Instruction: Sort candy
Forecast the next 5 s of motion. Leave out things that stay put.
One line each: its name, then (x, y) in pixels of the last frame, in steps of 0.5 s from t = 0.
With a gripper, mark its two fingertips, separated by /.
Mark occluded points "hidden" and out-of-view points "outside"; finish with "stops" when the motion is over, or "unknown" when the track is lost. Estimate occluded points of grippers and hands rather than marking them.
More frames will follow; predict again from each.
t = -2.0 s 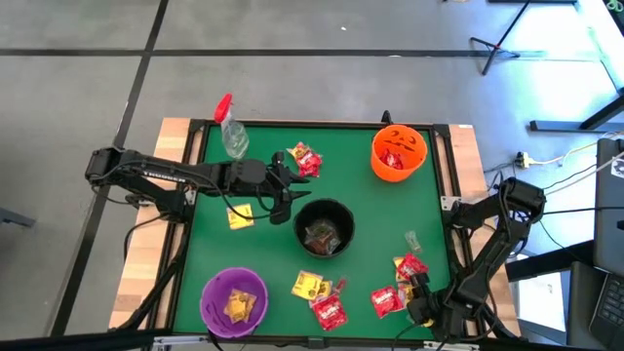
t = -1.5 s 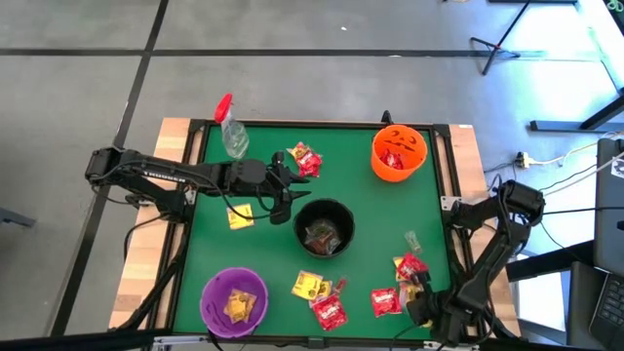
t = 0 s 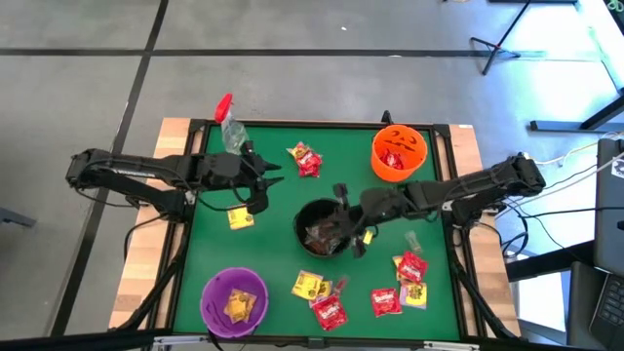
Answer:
clear-wrapped green candy: (413, 242) (413, 242) (413, 242) (413, 242) (413, 242) (413, 242) hidden hidden (390, 218) (378, 210) (354, 208)
robot's right gripper: (319, 231)/(318, 227) (320, 231)/(318, 228) (321, 233)/(320, 229) (333, 229)/(331, 216) (388, 225)/(389, 213) (409, 238)/(415, 230) (408, 241)/(414, 233) (409, 233)/(410, 231) (393, 221)/(394, 219) (379, 207)/(379, 207) (354, 207)/(354, 206)

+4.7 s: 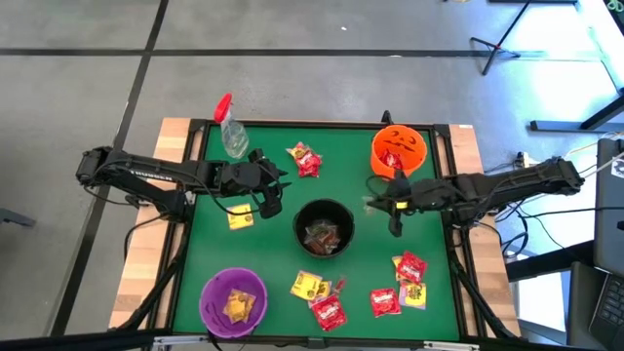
clear-wrapped green candy: (370, 205) (346, 211) (333, 218) (330, 223) stops
robot's left gripper: (289, 175)/(291, 183) (289, 175)/(291, 183) (293, 175)/(296, 183) (297, 170)/(300, 178) (297, 169)/(300, 178) (295, 171)/(298, 179) (280, 166)/(283, 174) (268, 167)/(271, 175) (263, 176)/(267, 183) stops
robot's right gripper: (367, 204)/(367, 203) (344, 207)/(344, 206) (334, 214)/(334, 213) (330, 218)/(330, 218) (329, 214)/(329, 213) (328, 214)/(328, 205) (323, 189)/(325, 180) (314, 168)/(317, 160) stops

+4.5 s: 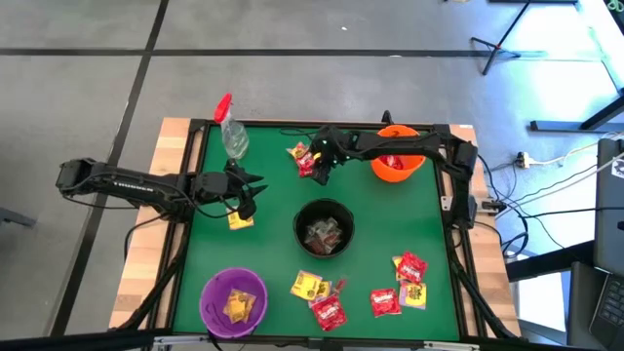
small red candy packet: (309, 160) (308, 160) (307, 159) (312, 147) (327, 139) (356, 142) (384, 144) (396, 139) (396, 145) (400, 158) (401, 159)
robot's right gripper: (311, 168)/(314, 161) (310, 171)/(315, 157) (313, 164)/(313, 162) (315, 151)/(315, 150) (338, 144)/(338, 144) (369, 148)/(369, 148) (390, 150)/(390, 150) (409, 145)/(409, 145) (402, 148)/(403, 148) (400, 149)/(406, 146) (380, 131)/(387, 125)

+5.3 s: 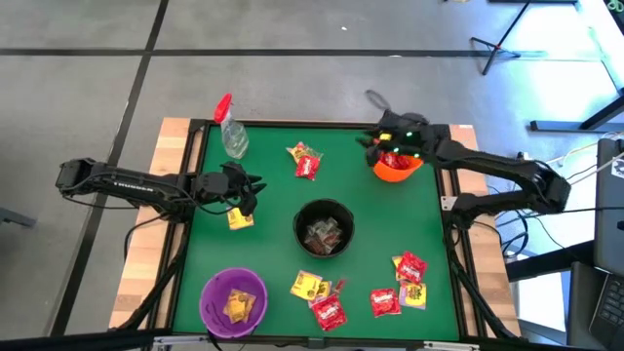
robot's right gripper: (355, 139)/(361, 132) (329, 147)/(334, 139) (311, 158)/(315, 150) (316, 157)/(321, 150) (321, 160)/(324, 155) (326, 157)/(326, 157) (316, 152)/(317, 149) (317, 158)/(321, 149) (322, 157)/(325, 151) (326, 150)/(326, 150) (326, 151)/(326, 151)

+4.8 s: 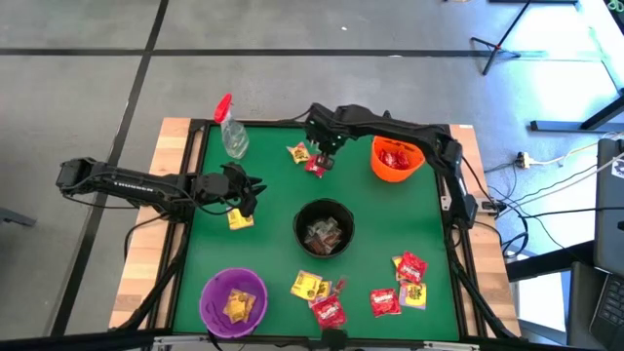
clear-wrapped green candy: (315, 149) (324, 173) (334, 197) (335, 202) (335, 202) (329, 201) (333, 198) (341, 192) (339, 195) (330, 215) (324, 226)
robot's right gripper: (323, 148)/(323, 148) (331, 161)/(331, 161) (350, 179)/(350, 179) (348, 186)/(349, 185) (340, 198)/(343, 188) (333, 203)/(335, 193) (337, 200)/(337, 199) (346, 189)/(346, 189) (349, 180)/(349, 180) (338, 208)/(338, 208) (328, 218)/(328, 218)

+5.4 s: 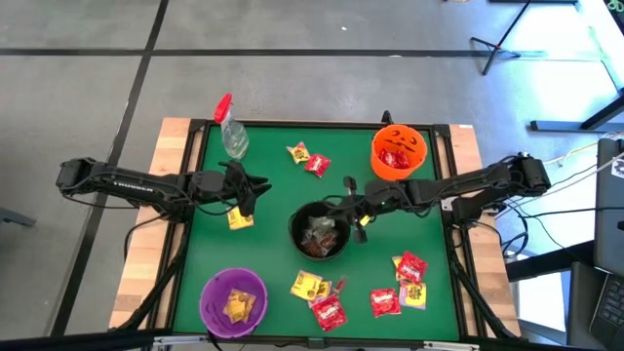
yellow candy packet: (240, 216) (240, 216) (240, 216) (240, 216) (241, 216) (242, 217) (246, 217) (250, 216) (256, 234) (245, 275) (241, 283)
robot's left gripper: (269, 181)/(271, 186) (261, 179)/(264, 186) (244, 203)/(247, 212) (239, 209)/(242, 223) (239, 208)/(242, 224) (241, 212)/(242, 225) (243, 217)/(244, 221) (246, 214)/(246, 216) (254, 232)/(255, 234) (242, 274)/(242, 276) (237, 285)/(237, 287)
robot's right gripper: (327, 219)/(326, 216) (327, 217)/(326, 207) (328, 215)/(327, 205) stops

